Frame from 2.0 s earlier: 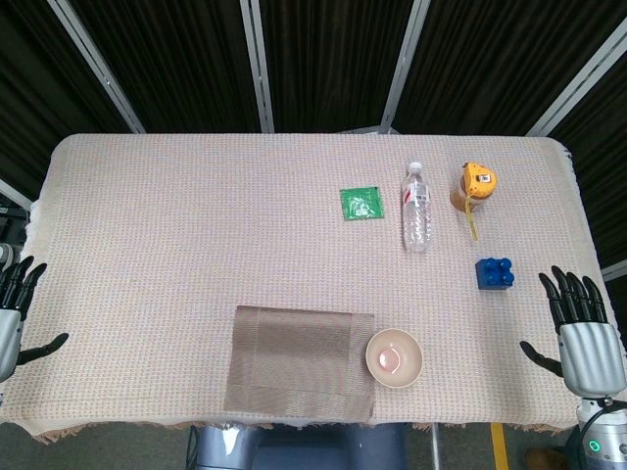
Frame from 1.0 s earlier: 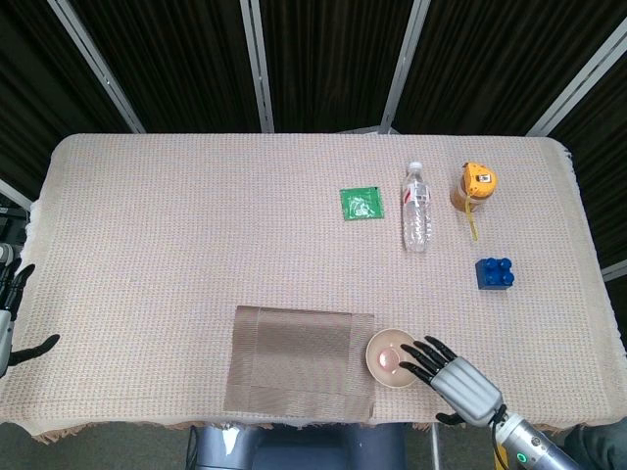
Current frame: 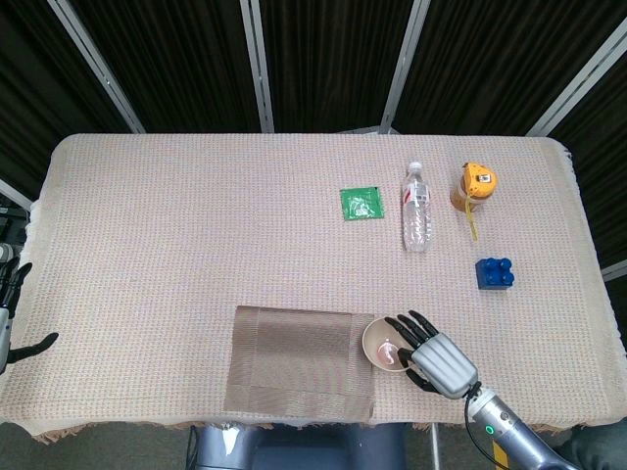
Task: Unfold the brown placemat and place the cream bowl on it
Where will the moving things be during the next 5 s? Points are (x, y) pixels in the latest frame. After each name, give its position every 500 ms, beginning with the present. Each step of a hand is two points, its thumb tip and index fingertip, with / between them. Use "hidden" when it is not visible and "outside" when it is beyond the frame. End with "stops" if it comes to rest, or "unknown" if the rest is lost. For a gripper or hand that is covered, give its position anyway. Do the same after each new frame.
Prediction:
cream bowl: (390, 344) (419, 269) (441, 252) (438, 270) stops
left robot hand: (57, 335)/(30, 263) (57, 335)/(30, 263) (53, 334)/(25, 262) (57, 336)/(29, 263) (113, 362)/(115, 308) (178, 394)/(194, 370) (209, 408)/(224, 394) (220, 409)/(235, 397) (229, 408)/(242, 399) (233, 407)/(243, 399) (236, 401)/(245, 394)
right robot hand: (408, 372)/(405, 364) (428, 300)/(427, 291) (444, 281)/(445, 273) (452, 309)/(444, 246) (485, 327)/(493, 258) (506, 336)/(520, 265) (510, 335)/(526, 265) (510, 335)/(527, 264) (512, 334)/(530, 262) stops

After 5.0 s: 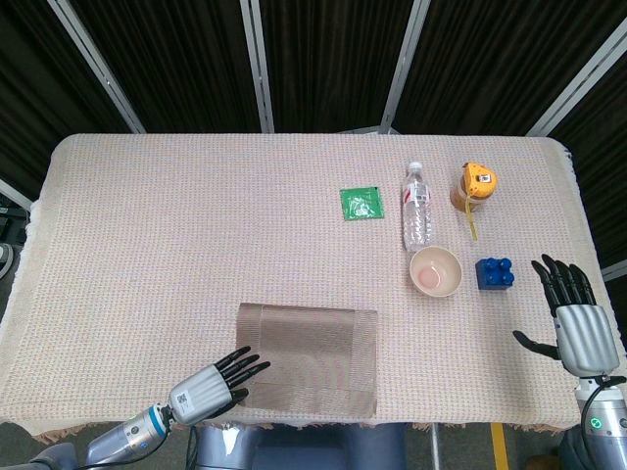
brown placemat: (305, 359) (307, 358) (308, 356) (306, 352) (300, 327) (265, 300) (268, 305) stops
left robot hand: (236, 401)/(245, 394) (247, 384)/(253, 376) (254, 357)/(259, 350) (246, 312)/(251, 304) (218, 257)/(220, 250) (160, 243)/(162, 234) (124, 267)/(100, 200) (95, 309)/(71, 237) (88, 321)/(64, 250) (83, 318)/(57, 247) (82, 318)/(54, 246)
right robot hand: (514, 332)/(533, 261) (516, 331)/(536, 260) (518, 330)/(538, 259) (519, 328)/(540, 257) (520, 327)/(540, 257) (518, 327)/(536, 257) (502, 337)/(511, 267) (428, 373)/(397, 313) (387, 370)/(353, 336) (370, 365)/(340, 335) (361, 362)/(330, 334)

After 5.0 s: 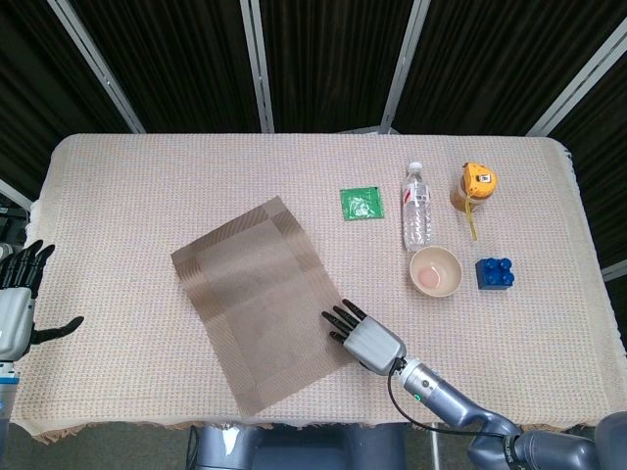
brown placemat: (268, 305) (267, 302) (266, 302) (266, 302) (266, 303) (295, 318) (325, 308) (339, 293) stops
left robot hand: (82, 318)/(54, 246) (82, 319)/(55, 247) (84, 320)/(56, 247) (86, 321)/(61, 249) (87, 322)/(62, 249) (90, 325)/(66, 253) (88, 324)/(64, 253) (87, 324)/(65, 253) (109, 328)/(97, 264) (159, 335)/(172, 291) (201, 323)/(217, 291)
right robot hand: (361, 362)/(330, 334) (354, 354)/(325, 327) (353, 350)/(331, 328) (351, 348)/(336, 332) (349, 350)/(338, 337) (386, 352)/(376, 340) (407, 301)/(399, 291) (403, 253)/(392, 241) (446, 267)/(430, 217) (492, 316)/(508, 249) (504, 326)/(530, 257)

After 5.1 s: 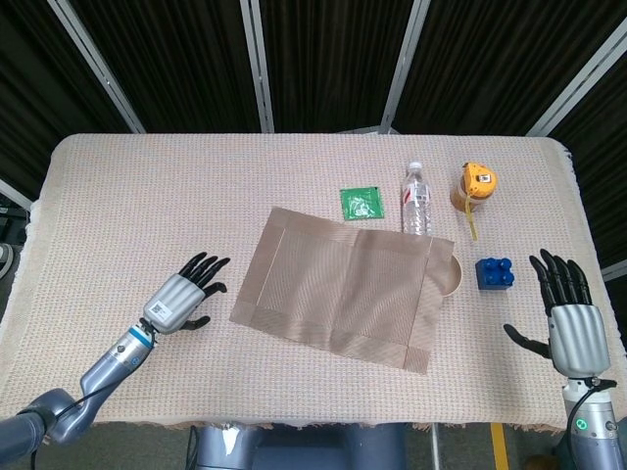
brown placemat: (342, 289) (342, 289) (342, 289) (342, 289) (340, 293) (331, 304) (310, 318) (298, 323) (291, 326) stops
left robot hand: (209, 319)/(224, 290) (222, 324)/(239, 297) (232, 322)/(245, 301) (237, 318)/(246, 307) (242, 327)/(246, 322) (237, 353)/(241, 349) (216, 373)/(221, 370) (203, 376)/(208, 373) (193, 382)/(204, 369) (175, 390)/(206, 332) (136, 344)/(136, 274)
right robot hand: (505, 326)/(531, 258) (510, 321)/(539, 252) (513, 320)/(544, 250) (515, 319)/(547, 249) (515, 319)/(548, 249) (514, 320)/(548, 249) (514, 320)/(548, 250) (514, 321)/(549, 251) (514, 321)/(548, 251) (511, 323)/(542, 252) (496, 325)/(511, 257)

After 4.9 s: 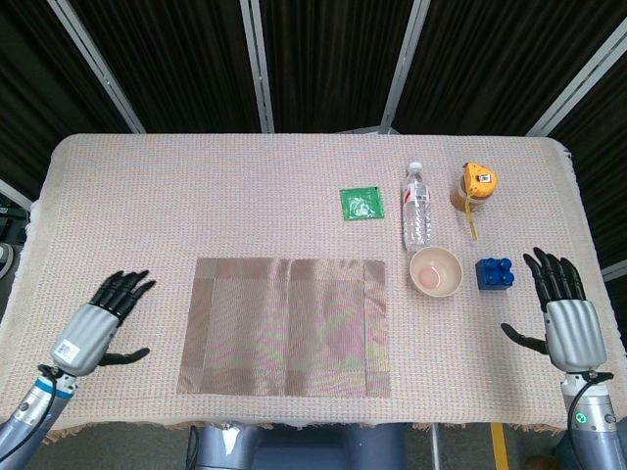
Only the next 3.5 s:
cream bowl: (436, 271) (436, 271) (436, 271) (437, 271) (393, 275) (306, 310) (277, 321) (283, 315)
left robot hand: (148, 351)/(155, 282) (86, 316)/(59, 244) (83, 313)/(57, 241) (88, 313)/(65, 241) (93, 315)/(71, 242) (86, 313)/(61, 240) stops
right robot hand: (503, 326)/(524, 255) (467, 322)/(459, 268) (455, 313)/(446, 275) (440, 301)/(441, 293) (399, 305)/(399, 296) (323, 334)/(313, 320) (292, 337)/(279, 324) (307, 330)/(280, 305)

